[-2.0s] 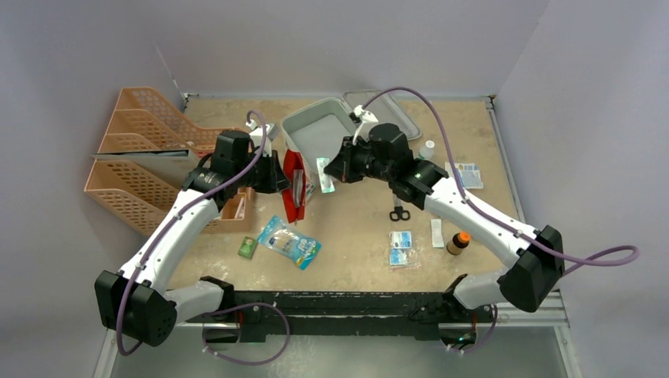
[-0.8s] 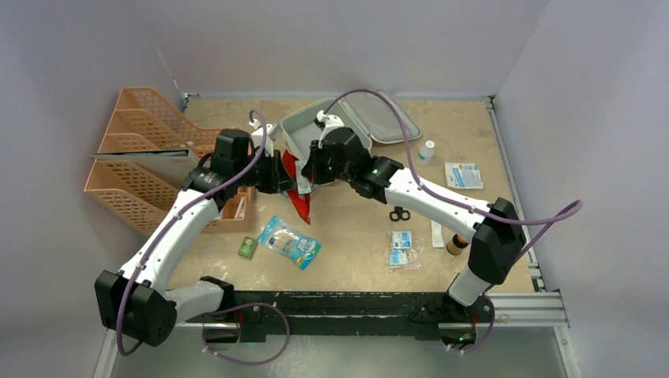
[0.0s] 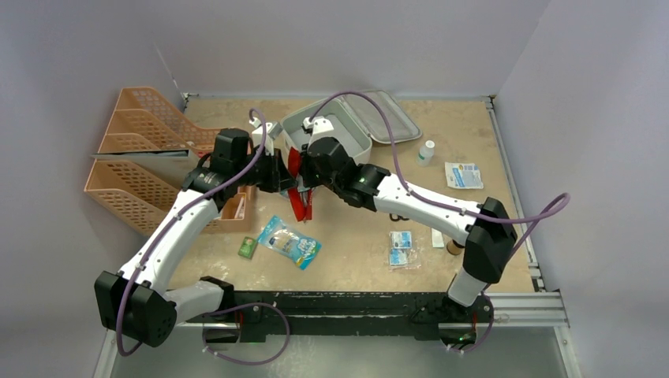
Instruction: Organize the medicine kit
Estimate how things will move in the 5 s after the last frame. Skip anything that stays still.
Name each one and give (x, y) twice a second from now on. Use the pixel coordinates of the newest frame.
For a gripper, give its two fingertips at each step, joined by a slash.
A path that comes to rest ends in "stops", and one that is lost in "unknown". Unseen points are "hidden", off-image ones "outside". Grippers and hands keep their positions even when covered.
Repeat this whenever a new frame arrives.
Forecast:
robot's right gripper: (300, 169)/(300, 169) (300, 172)/(303, 171) (317, 180)/(325, 177) (384, 204)/(393, 204) (422, 214)/(433, 217) (426, 217)/(439, 222) (427, 219)/(443, 225) (429, 221)/(435, 223) (426, 216)/(428, 217) stops

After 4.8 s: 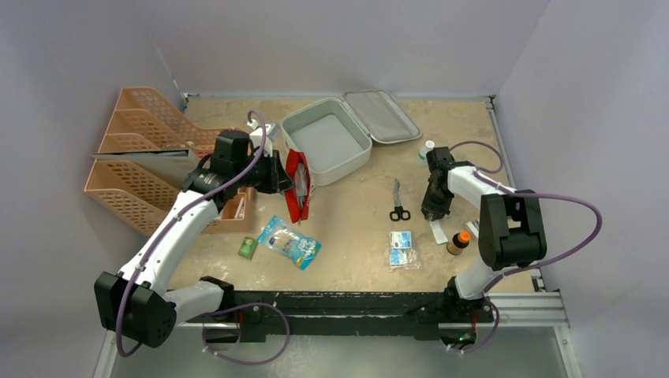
white bandage strip: (437, 231) (435, 230) (416, 221) (384, 222) (373, 223) (371, 223) (370, 223) (370, 223) (370, 223) (369, 223) (364, 221)
robot's right gripper: (428, 217)/(432, 218) (430, 216)/(430, 216) (414, 204)/(414, 204) (380, 201)/(380, 201) (366, 205)/(372, 205) (369, 215)/(375, 214) (370, 221)/(374, 220) (371, 221)/(371, 221) (372, 216)/(372, 216) (372, 224)/(375, 223) (369, 221)/(372, 221)

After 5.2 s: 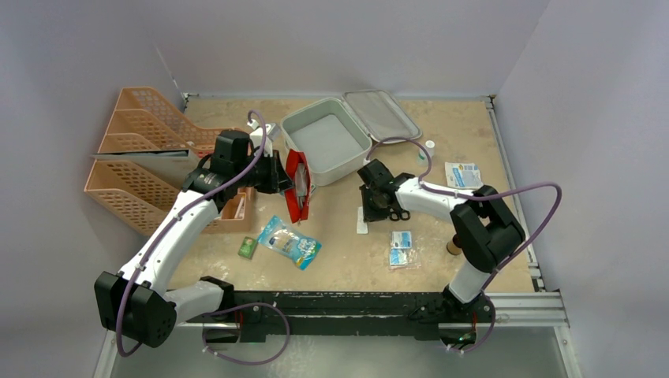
robot's right gripper: (365, 220)/(369, 220) (360, 215)/(372, 214) (354, 217)/(370, 216) (360, 217)/(365, 216) (363, 216)/(367, 215) (349, 198)/(354, 197) (362, 219)/(367, 218) (364, 218)/(369, 217) (365, 217)/(365, 217) (361, 209)/(361, 209) (363, 220)/(369, 220)

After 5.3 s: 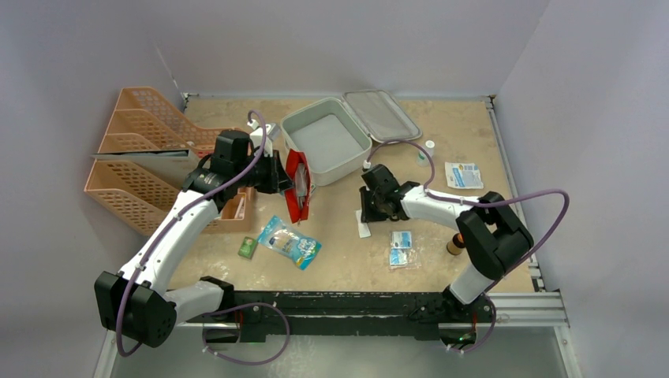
red first aid pouch: (298, 185) (298, 185) (298, 185) (298, 186) (298, 186) (303, 187) (307, 188) (307, 189) (310, 192) (327, 203) (340, 213)
white bandage strip: (363, 223) (358, 220) (353, 217) (330, 190) (305, 180) (308, 182) (311, 186) (310, 190) (313, 195) (327, 205) (338, 214)
robot's left gripper: (294, 184)/(295, 184) (294, 184)/(295, 184) (294, 184)/(295, 185) (294, 185)/(295, 185) (294, 185)/(295, 185) (300, 186)/(301, 186) (301, 186)/(302, 186) (302, 187)/(303, 187) (302, 187)/(303, 187) (320, 196)/(321, 196) (331, 205)/(331, 206)
robot's right gripper: (362, 220)/(366, 219) (364, 218)/(364, 218) (356, 212)/(356, 212) (334, 186)/(334, 186) (308, 174)/(308, 174) (312, 177)/(312, 177) (318, 185)/(318, 185) (316, 182)/(318, 182) (313, 184)/(317, 183) (323, 172)/(340, 164) (327, 175)/(335, 167)

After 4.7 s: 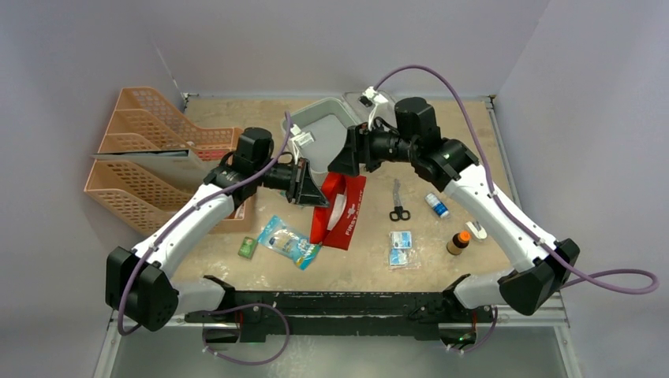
red first aid pouch: (338, 211) (340, 212) (351, 187) (367, 151) (362, 148) (361, 147) (361, 147) (362, 148) (359, 154) (334, 162) (324, 169)
white bandage strip: (337, 212) (335, 213) (345, 191) (363, 160) (358, 158) (356, 158) (356, 158) (358, 158) (357, 162) (334, 166) (324, 170)
robot's left gripper: (329, 203)/(330, 203) (330, 207)/(330, 207) (320, 191)/(324, 197) (313, 185)/(319, 199) (311, 176)/(319, 191) (317, 170)/(324, 186) (319, 162)/(326, 179) (322, 169)/(325, 176) (322, 172)/(323, 174) (314, 172)/(315, 173) (313, 170)/(314, 170)
robot's right gripper: (329, 167)/(343, 159) (330, 171)/(331, 170) (351, 148)/(351, 148) (372, 117)/(372, 117) (374, 113)/(374, 113) (374, 113)/(374, 113) (373, 114)/(373, 114) (373, 114)/(373, 114) (371, 120)/(372, 122) (376, 153)/(389, 158) (338, 185)/(347, 180)

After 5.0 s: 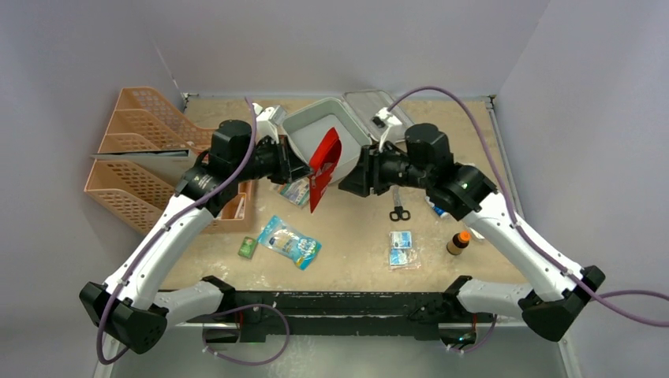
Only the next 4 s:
red first aid pouch: (324, 168) (323, 177) (320, 179) (320, 187) (320, 189) (321, 190) (316, 188) (320, 192) (323, 186)
robot's left gripper: (313, 170)/(314, 170) (315, 172)/(316, 172) (314, 175)/(315, 174) (315, 181)/(316, 181) stops
robot's right gripper: (340, 184)/(349, 180) (312, 191)/(324, 182) (316, 188)/(319, 186) (316, 198)/(319, 196) (316, 194)/(320, 191) (311, 192)/(320, 185) (326, 185)/(330, 183) (317, 206)/(326, 198) (312, 204)/(321, 197)

